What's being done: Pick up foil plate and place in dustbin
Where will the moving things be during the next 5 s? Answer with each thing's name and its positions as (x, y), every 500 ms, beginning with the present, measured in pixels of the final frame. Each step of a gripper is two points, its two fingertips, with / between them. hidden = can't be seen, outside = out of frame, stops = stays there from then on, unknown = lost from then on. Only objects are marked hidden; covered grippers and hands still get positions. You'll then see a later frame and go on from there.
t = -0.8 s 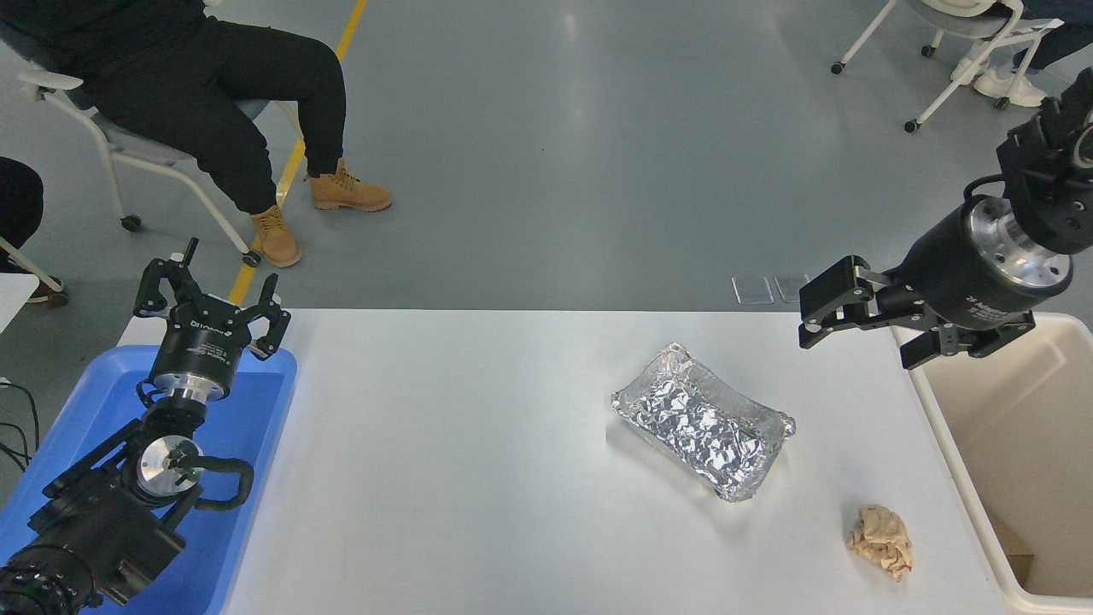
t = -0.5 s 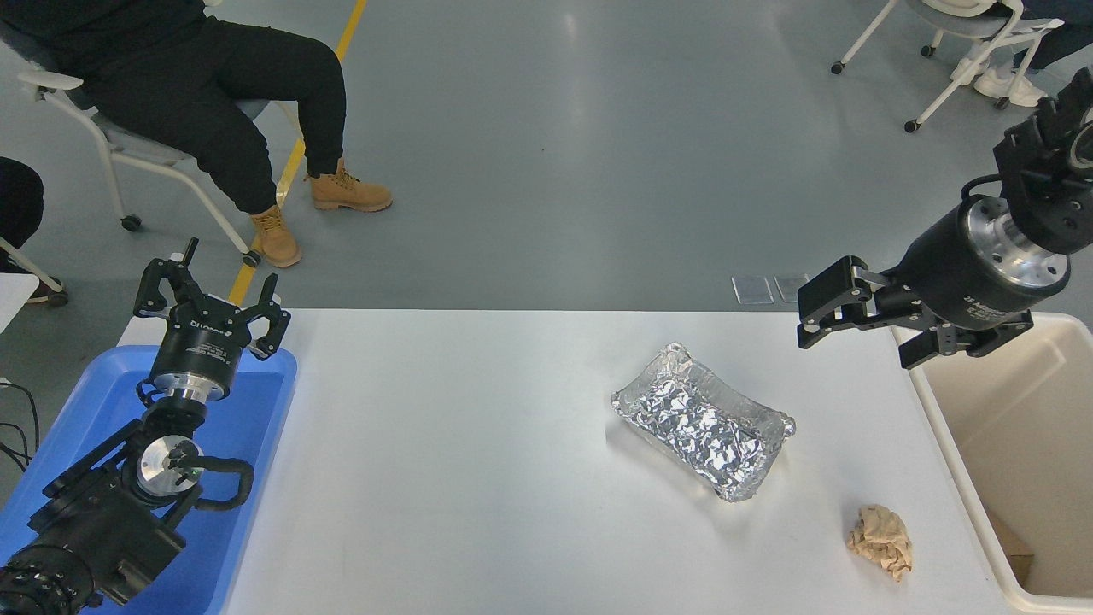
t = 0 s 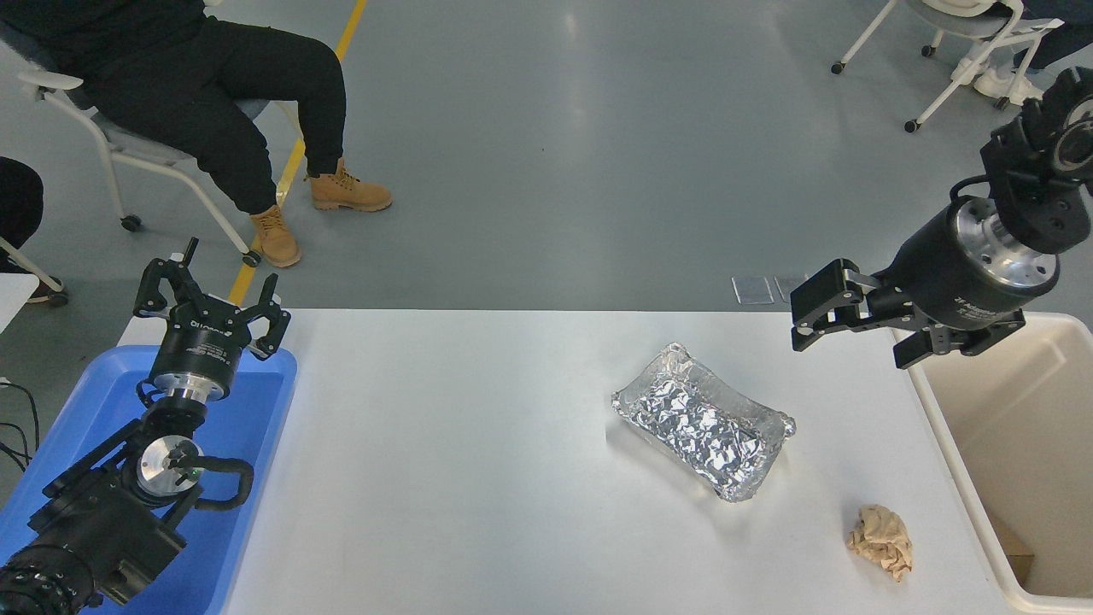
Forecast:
aluminium foil tray: (702, 422) (702, 422) (702, 422) (702, 422) (702, 422) (702, 422) (702, 422) (702, 422) (702, 422) (698, 432) (720, 376)
robot's right gripper: (803, 339)/(898, 356) (800, 340)/(895, 356) (804, 342)/(898, 359) (809, 336)/(902, 360) (828, 336)/(917, 363) (859, 370)/(940, 395) (816, 422)/(888, 452) (768, 439)/(833, 471) (768, 456)/(788, 467) (772, 462)/(772, 462) (791, 413)/(791, 413)

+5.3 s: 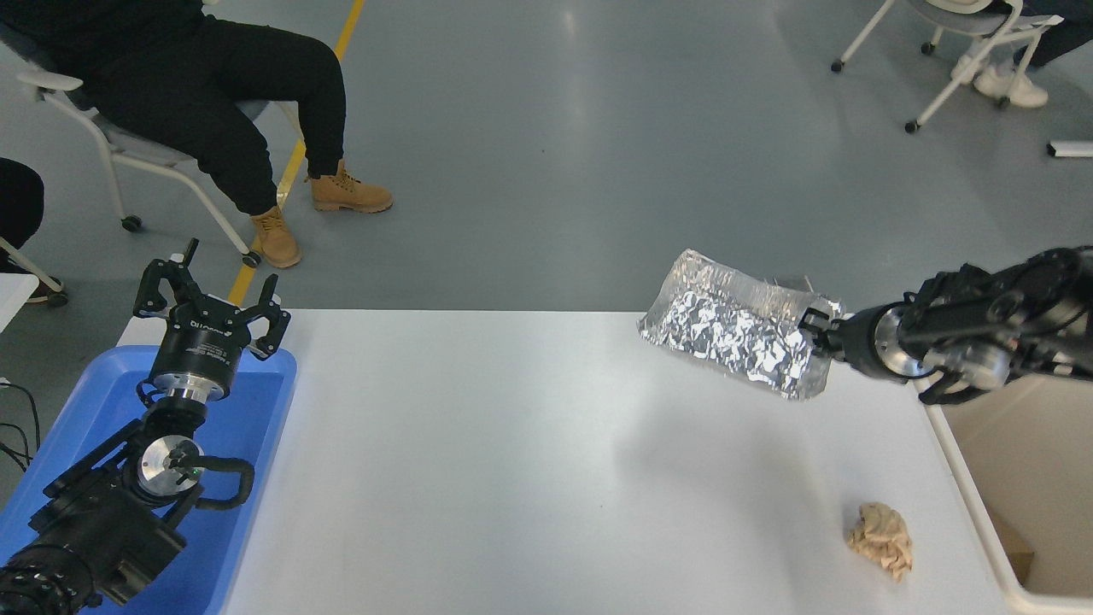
aluminium foil tray: (740, 326) (786, 175) (829, 120) (978, 170) (1061, 281) (1056, 395) (1018, 482) hidden hidden hidden hidden
robot's right gripper: (822, 350)/(822, 350) (883, 195)/(883, 195) (928, 152)/(928, 152) (1089, 212)/(1089, 212) outside outside outside (1085, 386)/outside (897, 223)/(957, 266) (796, 258)/(869, 285) (767, 291)/(858, 312)

